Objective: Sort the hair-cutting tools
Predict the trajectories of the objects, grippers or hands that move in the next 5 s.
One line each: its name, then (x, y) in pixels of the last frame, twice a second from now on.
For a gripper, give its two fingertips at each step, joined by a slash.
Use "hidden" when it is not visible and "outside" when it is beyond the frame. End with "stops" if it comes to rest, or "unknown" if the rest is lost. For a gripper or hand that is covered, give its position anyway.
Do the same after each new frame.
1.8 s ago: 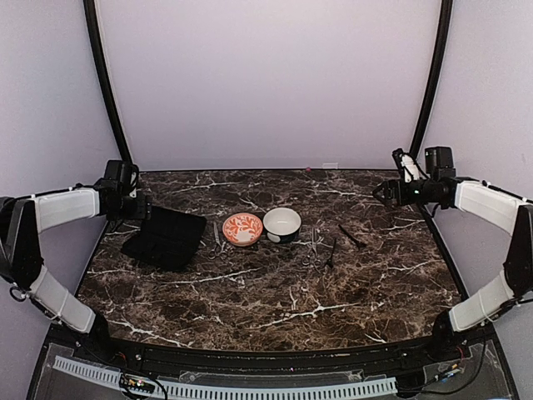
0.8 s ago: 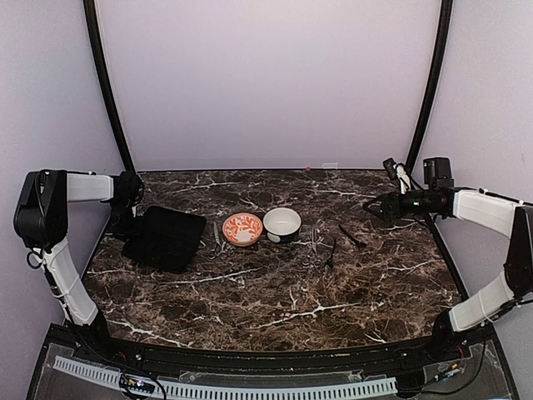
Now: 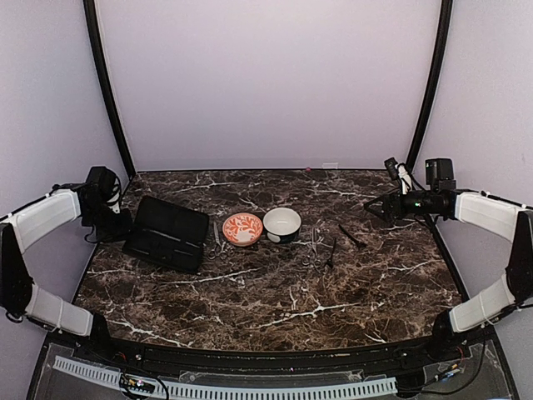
black zip case: (167, 235) (170, 251) (167, 261) stops
robot's left gripper: (129, 237)/(129, 237) (133, 265)/(133, 265) (116, 247)/(133, 243) (158, 218)/(170, 220) (172, 220)/(181, 223) (166, 221)/(175, 228) (171, 233)/(177, 238) (173, 230)/(177, 235) (165, 213)/(174, 222) (170, 225)/(175, 230) (179, 238)/(181, 240)
robot's right gripper: (365, 206)/(380, 198) (364, 208)/(378, 200) (364, 208)/(377, 201) (364, 210)/(376, 202) (365, 211)/(378, 201) (364, 213)/(376, 204) (363, 214)/(376, 206) stops

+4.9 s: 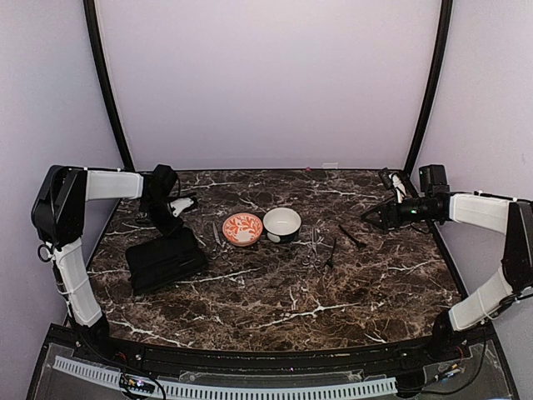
black zip case: (167, 260) (167, 262) (170, 264) (179, 268) (193, 274) (220, 293) (241, 300) (258, 303) stops
robot's left gripper: (176, 234)/(180, 238) (195, 248)/(196, 249) (207, 269)/(216, 276) (207, 279)/(212, 284) (227, 298)/(228, 298) (256, 321)/(256, 322) (294, 330)/(295, 331) (308, 319)/(311, 334) (227, 220)/(265, 239) (196, 220)/(233, 227) (201, 208)/(239, 216)
robot's right gripper: (362, 217)/(374, 209) (362, 217)/(373, 210) (358, 220)/(369, 212) (357, 221)/(367, 212) (357, 221)/(367, 213) (358, 218)/(367, 210) (348, 240)/(355, 233) (333, 249)/(338, 242) (322, 255)/(327, 248) (320, 262)/(327, 255) (317, 261)/(323, 252)

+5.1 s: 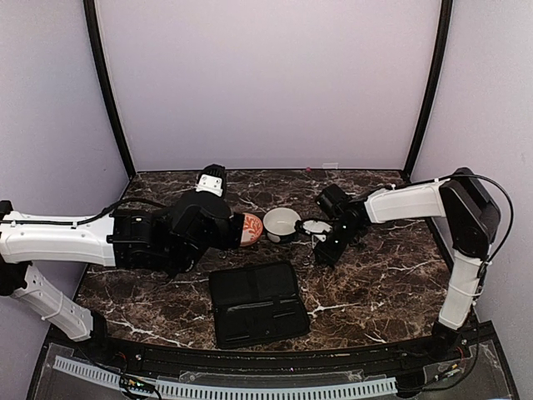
silver scissors: (313, 251) (317, 250) (320, 247) (325, 255) (336, 273) (334, 281) (332, 282) (331, 283) (332, 283) (331, 283) (330, 278)
robot's left gripper: (203, 205)/(241, 214) (212, 197)/(249, 210) (215, 200)/(251, 216) (209, 202)/(244, 215) (209, 202)/(243, 215) (204, 221)/(236, 232) (206, 236)/(237, 245) (205, 238)/(236, 248) (201, 240)/(232, 249) (198, 244)/(228, 253) (194, 257)/(223, 265)
robot's right gripper: (317, 262)/(323, 253) (330, 256)/(334, 250) (333, 246)/(334, 245) (345, 261)/(345, 260) (347, 268)/(347, 267) (351, 278)/(351, 272) (349, 288)/(349, 282) (348, 286)/(349, 279) (352, 288)/(353, 280) (348, 293)/(350, 286) (351, 287)/(351, 286)

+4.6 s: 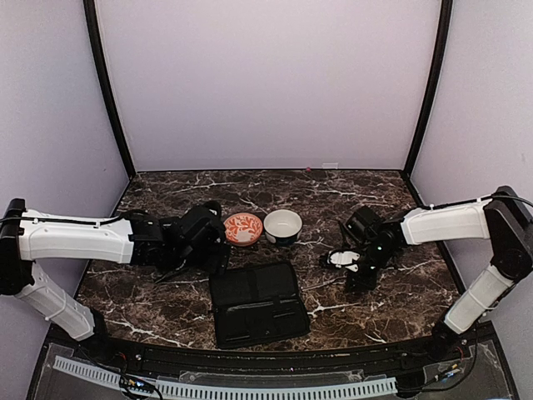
black zip case: (258, 303) (258, 303) (258, 303) (260, 303) (264, 301) (262, 297) (261, 297) (261, 297) (263, 292) stops
silver scissors: (331, 283) (330, 276) (331, 274) (332, 277) (330, 276) (324, 275) (327, 272) (335, 265) (339, 259) (334, 259) (321, 278)
robot's left gripper: (197, 246)/(227, 255) (196, 264)/(221, 271) (196, 289)/(219, 294) (210, 293)/(221, 293) (222, 282)/(223, 282) (220, 274)/(222, 274) (245, 291)/(260, 302) (248, 316)/(256, 334) (264, 307)/(271, 322) (269, 287)/(280, 305) (216, 292)/(231, 298)
robot's right gripper: (347, 290)/(348, 286) (351, 281)/(351, 280) (347, 277)/(347, 277) (351, 282)/(351, 281) (350, 283)/(351, 282) (344, 280)/(344, 279) (348, 276)/(348, 275) (355, 272)/(355, 271) (360, 264)/(361, 263) (360, 264)/(361, 263) (343, 279)/(343, 278)

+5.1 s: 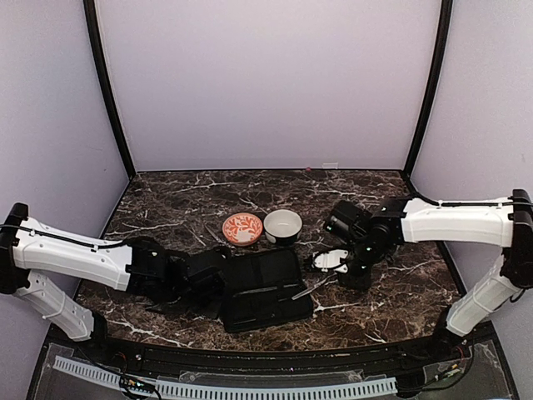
silver scissors: (318, 284) (313, 297) (306, 294) (291, 306) (285, 309) (282, 310) (278, 311) (275, 313) stops
robot's left gripper: (213, 298)/(226, 303) (210, 322)/(219, 325) (216, 326)/(224, 329) (217, 326)/(226, 329) (219, 326)/(227, 329) (219, 326)/(227, 329) (219, 326)/(228, 329) (220, 326)/(228, 329) (222, 325)/(229, 329) (219, 323)/(228, 328) (205, 301)/(222, 308)
robot's right gripper: (342, 285)/(342, 284) (337, 295)/(337, 294) (325, 295)/(325, 294) (315, 304)/(315, 303) (309, 310)/(309, 309) (305, 312)/(306, 311) (300, 315)/(301, 314) (292, 321)/(293, 317) (289, 326)/(290, 319) (290, 323)/(290, 314) (295, 301)/(295, 289)

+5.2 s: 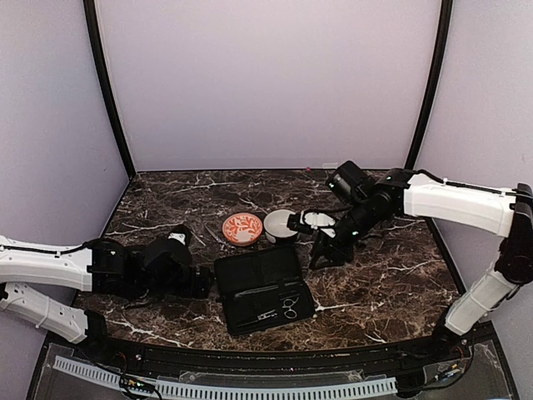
silver thinning shears: (221, 241) (221, 241) (221, 241) (221, 241) (221, 241) (222, 242) (221, 244) (213, 247) (202, 252) stops
robot's left gripper: (179, 274)/(213, 279) (165, 236)/(200, 242) (169, 225)/(203, 228) (192, 244)/(212, 239) (202, 242)/(219, 233) (209, 246)/(227, 238) (209, 252)/(229, 246) (180, 259)/(202, 258) (175, 235)/(192, 237) (174, 247)/(188, 251) (189, 241)/(204, 246)
robot's right gripper: (311, 268)/(312, 257) (333, 252)/(336, 243) (335, 250)/(339, 241) (336, 249)/(340, 235) (336, 249)/(339, 235) (335, 251)/(339, 237) (335, 251)/(339, 238) (334, 254)/(337, 241) (332, 258)/(335, 245) stops

